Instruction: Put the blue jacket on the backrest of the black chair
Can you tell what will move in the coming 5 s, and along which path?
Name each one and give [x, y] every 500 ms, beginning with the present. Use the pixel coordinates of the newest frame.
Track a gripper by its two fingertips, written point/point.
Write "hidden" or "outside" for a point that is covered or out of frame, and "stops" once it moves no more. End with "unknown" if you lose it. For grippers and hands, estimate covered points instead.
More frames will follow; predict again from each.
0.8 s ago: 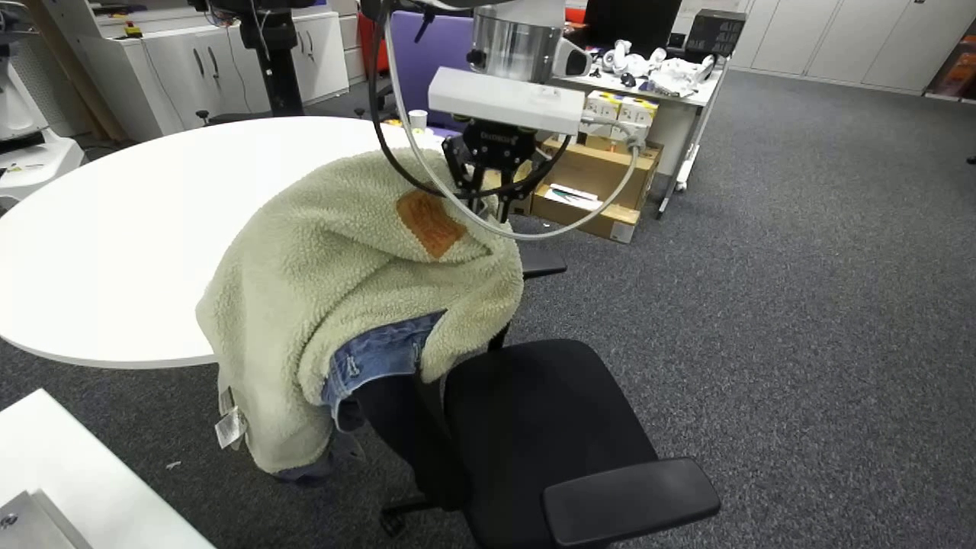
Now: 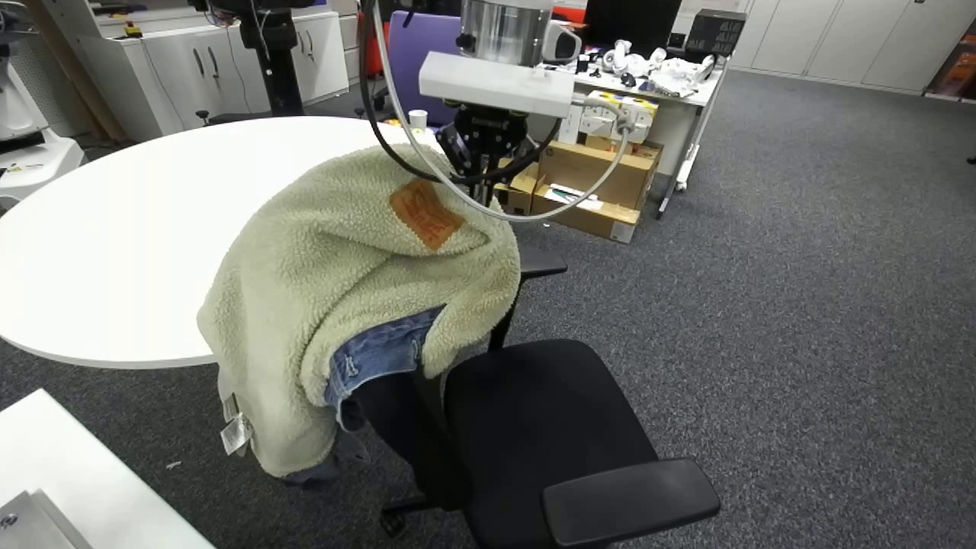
blue denim jacket with fleece lining: [351, 291] [344, 242] [337, 193] [319, 155] [299, 119] [320, 130] [458, 192] [409, 262] [391, 288] [376, 310] [368, 321]
gripper: [484, 212]/[481, 212] [493, 93]/[489, 93] outside outside outside outside outside [574, 68]/[571, 69] [480, 182]/[478, 183] [465, 219]/[442, 223] [490, 98]/[438, 113]

